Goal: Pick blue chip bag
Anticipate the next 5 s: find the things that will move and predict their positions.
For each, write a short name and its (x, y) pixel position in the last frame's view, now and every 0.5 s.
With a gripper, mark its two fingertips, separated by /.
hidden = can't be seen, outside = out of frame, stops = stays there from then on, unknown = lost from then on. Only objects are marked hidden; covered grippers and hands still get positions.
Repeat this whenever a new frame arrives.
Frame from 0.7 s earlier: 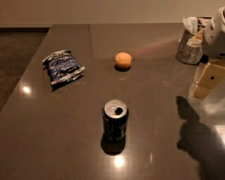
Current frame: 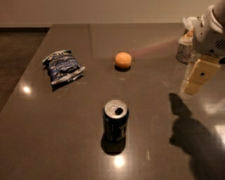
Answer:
blue chip bag: (63, 67) (63, 67) (63, 67) (63, 67) (63, 67) (63, 67) (63, 67) (63, 67) (62, 65) (63, 63) (62, 57)
robot gripper: (184, 97)/(180, 41) (159, 92)/(158, 45) (133, 86)/(136, 49) (109, 81)/(116, 50) (88, 76)/(98, 48) (76, 78)/(86, 51) (66, 82)/(76, 53) (65, 81)/(73, 58) (66, 78)/(71, 64) (69, 71)/(70, 66) (69, 61)/(71, 57)

